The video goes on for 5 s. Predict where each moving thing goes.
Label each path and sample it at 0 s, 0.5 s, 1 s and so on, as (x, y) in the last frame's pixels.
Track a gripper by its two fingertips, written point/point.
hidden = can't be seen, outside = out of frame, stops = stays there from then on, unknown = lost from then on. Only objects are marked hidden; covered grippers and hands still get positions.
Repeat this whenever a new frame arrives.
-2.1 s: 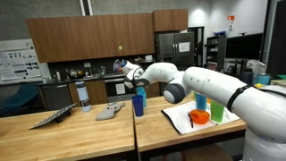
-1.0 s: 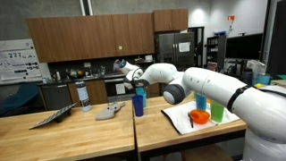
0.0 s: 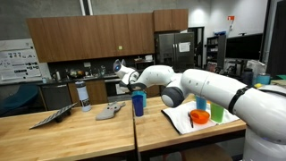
gripper: (139, 88)/(138, 88) (137, 89)/(136, 89) (136, 89)/(135, 89) (137, 90)/(134, 91) (137, 90)/(134, 91) (137, 90)/(133, 91) (139, 87)/(131, 88) (140, 86)/(132, 87) (139, 82)/(131, 83) (140, 72)/(132, 73) (141, 65)/(133, 66)

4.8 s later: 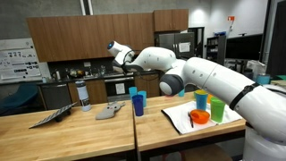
gripper: (141, 68)/(133, 68) (141, 62)/(133, 64) (141, 66)/(133, 67) (138, 68)/(130, 68) (138, 69)/(130, 69) (138, 61)/(129, 62) (141, 54)/(132, 55) (146, 40)/(137, 42) (147, 39)/(138, 41) (136, 46)/(126, 48) (133, 50)/(122, 51)

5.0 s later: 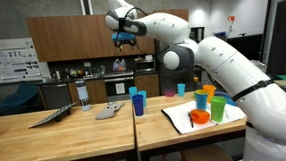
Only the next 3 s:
gripper: (133, 50)/(122, 51) (133, 54)/(121, 56) (136, 53)/(124, 56) (138, 50)/(127, 53) (145, 51)/(134, 55) (148, 53)/(137, 56) (151, 51)/(140, 54)

